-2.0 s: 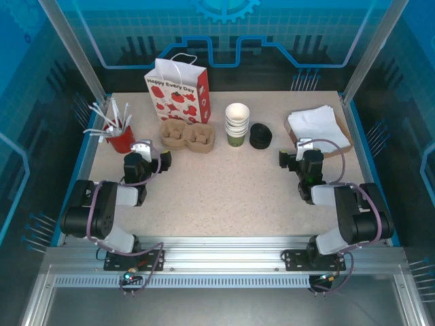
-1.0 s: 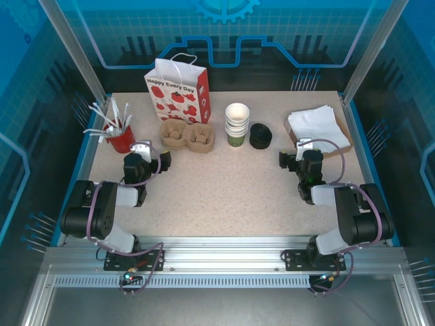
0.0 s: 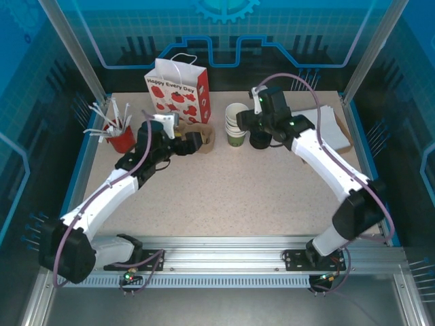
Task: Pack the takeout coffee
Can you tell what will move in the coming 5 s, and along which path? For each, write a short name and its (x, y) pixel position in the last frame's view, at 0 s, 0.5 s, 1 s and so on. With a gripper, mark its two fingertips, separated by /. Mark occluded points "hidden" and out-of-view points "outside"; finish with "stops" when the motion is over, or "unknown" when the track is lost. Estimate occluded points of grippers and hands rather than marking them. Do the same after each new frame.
green paper cup: (237, 117) (237, 117) (236, 117) (236, 117) (237, 108) (237, 129) (221, 185) (217, 188) stops
robot's left gripper: (181, 136)/(200, 135) (192, 135)/(212, 137) (191, 135)/(211, 137) (191, 135)/(211, 137) (189, 136)/(209, 138) (177, 145)/(198, 145) (171, 153)/(193, 153) (171, 154)/(193, 154) (181, 153)/(201, 154) (198, 149)/(218, 152) (200, 149)/(220, 152)
robot's right gripper: (242, 117)/(259, 114) (244, 113)/(252, 112) (245, 112)/(248, 112) (246, 110)/(248, 110) (248, 100)/(250, 100) (250, 120)/(252, 120) (230, 176)/(231, 175) (223, 180)/(226, 177) (243, 150)/(259, 146) (268, 128)/(279, 129) (267, 130)/(274, 130)

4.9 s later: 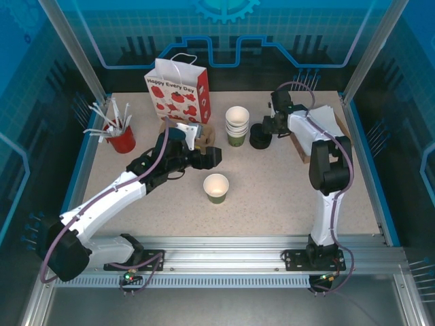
black cup lid: (261, 132) (262, 134) (262, 134) (261, 133) (264, 130) (255, 123) (229, 114) (227, 113) (224, 111) (223, 110) (221, 109)
robot's left gripper: (200, 149)/(220, 152) (200, 149)/(220, 152) (200, 149)/(220, 152) (200, 149)/(220, 152) (200, 149)/(220, 152) (200, 144)/(219, 144) (215, 124)/(222, 118) (218, 117)/(223, 108) (218, 115)/(221, 105) stops
robot's right gripper: (267, 129)/(274, 129) (267, 132)/(273, 131) (268, 132)/(273, 132) (269, 132)/(272, 132) (271, 127)/(274, 126) (272, 122)/(274, 122) (234, 117)/(235, 118) (228, 112)/(228, 113) (226, 112)/(227, 113) (223, 113)/(224, 114) (222, 111)/(223, 112)

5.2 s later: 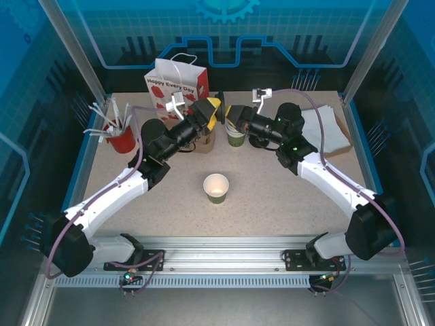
black cup lid: (221, 108) (215, 122) (215, 166) (215, 182) (216, 183) stops
robot's left gripper: (219, 111)/(220, 102) (210, 125)/(214, 118) (208, 168)/(222, 174) (207, 178)/(221, 186) (210, 177)/(223, 186) (209, 178)/(223, 188) stops
robot's right gripper: (222, 111)/(223, 112) (233, 116)/(240, 121) (253, 162)/(269, 160) (253, 167)/(269, 165) stops

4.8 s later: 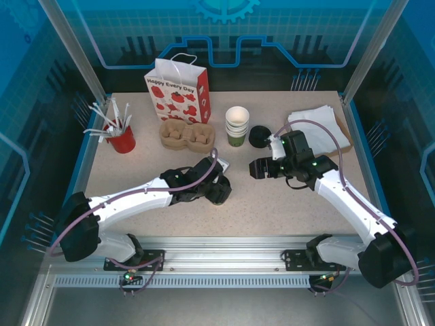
robot's left gripper: (210, 180)/(226, 190) (210, 182)/(225, 191) (210, 183)/(224, 191) (210, 181)/(225, 188) (208, 182)/(226, 190) (206, 180)/(228, 190) (190, 186)/(211, 190) (195, 187)/(211, 186) stops
robot's right gripper: (251, 168)/(268, 166) (250, 170)/(267, 167) (249, 171)/(265, 168) (249, 171)/(265, 169) (249, 171)/(266, 168) (249, 171)/(266, 168) (231, 185)/(247, 179) (224, 187)/(237, 183) (224, 188)/(235, 185) (224, 189)/(234, 186) (224, 185)/(236, 182)

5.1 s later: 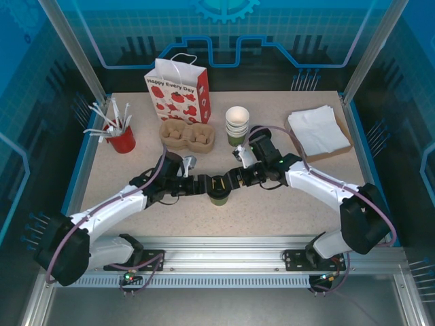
green paper cup: (218, 191) (218, 191) (218, 191) (218, 191) (225, 190) (242, 189) (262, 186) stops
black cup lid: (218, 187) (218, 187) (218, 187) (218, 187) (225, 186) (243, 185) (263, 183) stops
robot's left gripper: (197, 187)/(212, 185) (185, 169)/(202, 166) (178, 170)/(196, 165) (196, 185)/(211, 178) (208, 192)/(222, 186) (226, 195)/(239, 190) (250, 189)/(264, 184) (226, 168)/(241, 165) (181, 128)/(200, 129) (179, 130)/(193, 132) (181, 133)/(192, 135)
robot's right gripper: (223, 183)/(236, 180) (220, 183)/(237, 168) (229, 187)/(246, 175) (229, 190)/(246, 178) (237, 184)/(255, 173) (248, 173)/(268, 165) (256, 168)/(277, 161) (264, 146)/(287, 141) (233, 142)/(255, 133) (235, 144)/(257, 135) (235, 145)/(257, 136)

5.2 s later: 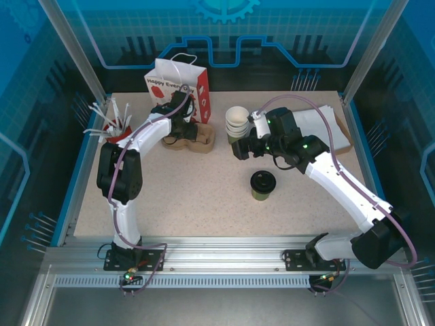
cardboard cup carrier: (188, 133) (187, 131) (194, 147) (206, 180) (210, 193) (210, 194) (212, 194) (213, 195) (219, 194) (226, 193) (226, 193)
robot's left gripper: (182, 133)/(192, 135) (182, 131)/(191, 133) (182, 138)/(192, 140) (198, 187)/(208, 190) (202, 189)/(217, 193) (181, 173)/(195, 169) (191, 173)/(203, 170) (189, 187)/(201, 184) (197, 202)/(209, 200) (205, 184)/(220, 183) (180, 104)/(197, 101)
robot's right gripper: (235, 145)/(257, 136) (235, 145)/(257, 136) (240, 145)/(262, 136) (248, 144)/(271, 136) (247, 149)/(269, 141) (218, 217)/(229, 200) (211, 240)/(219, 225) (216, 214)/(227, 203) (218, 202)/(230, 188) (233, 169)/(249, 157) (234, 158)/(252, 145)

